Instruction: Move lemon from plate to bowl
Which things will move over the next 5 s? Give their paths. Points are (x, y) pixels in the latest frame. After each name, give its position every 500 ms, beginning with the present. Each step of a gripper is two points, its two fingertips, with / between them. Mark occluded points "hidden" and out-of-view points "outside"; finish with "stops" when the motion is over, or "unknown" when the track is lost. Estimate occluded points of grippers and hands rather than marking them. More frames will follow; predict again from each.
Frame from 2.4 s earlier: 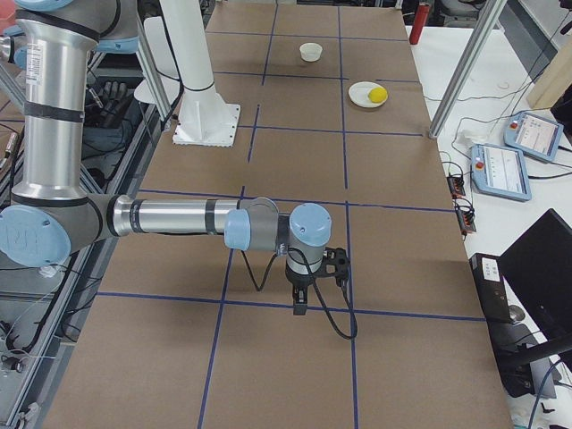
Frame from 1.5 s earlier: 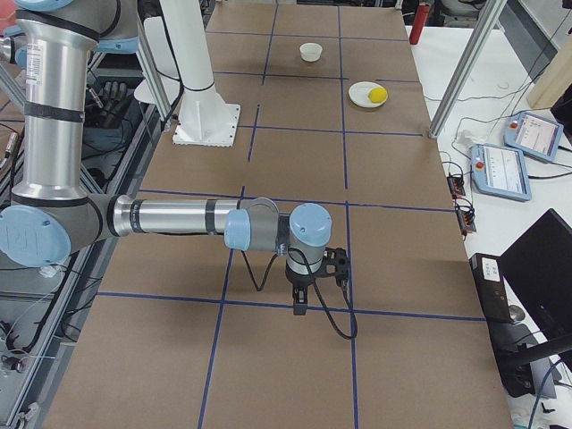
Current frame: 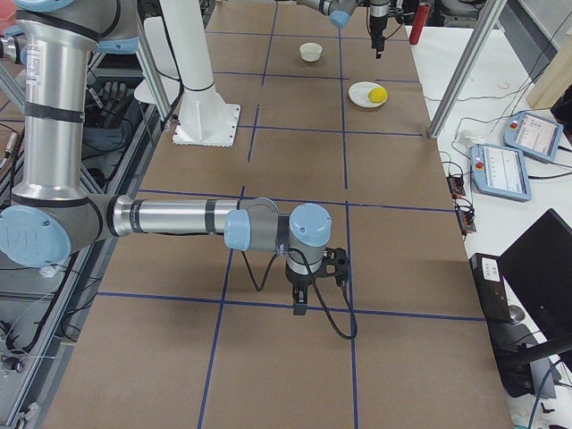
yellow lemon: (378, 95) (378, 95) (378, 95) (378, 94) (381, 88) (383, 81) (375, 61) (357, 44) (338, 39) (319, 33) (314, 38)
right gripper: (378, 58)/(376, 50) (378, 73)/(376, 65) (378, 89)/(376, 81) (378, 100)/(376, 92) (381, 94)/(379, 86) (383, 87)/(381, 79) (374, 67)/(373, 59) (355, 50)/(355, 43) (336, 45)/(336, 37) (317, 39)/(317, 31) (313, 42)/(313, 36)

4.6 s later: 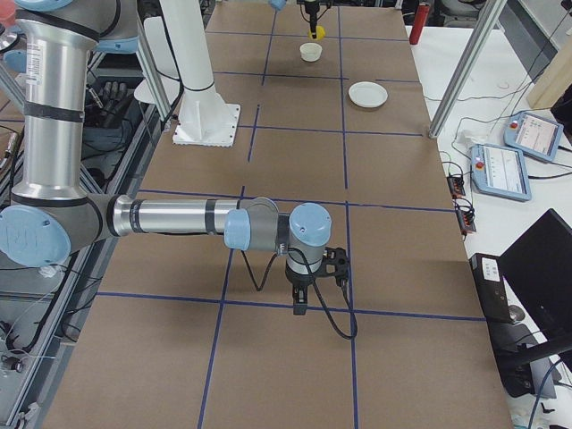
yellow lemon: (316, 32) (314, 39) (313, 45) (312, 50) stops
right gripper: (314, 38)/(314, 30) (313, 43)/(313, 37) (312, 49)/(312, 43) (312, 52)/(312, 45) (317, 36)/(316, 29) (322, 20)/(321, 13) outside outside outside outside outside

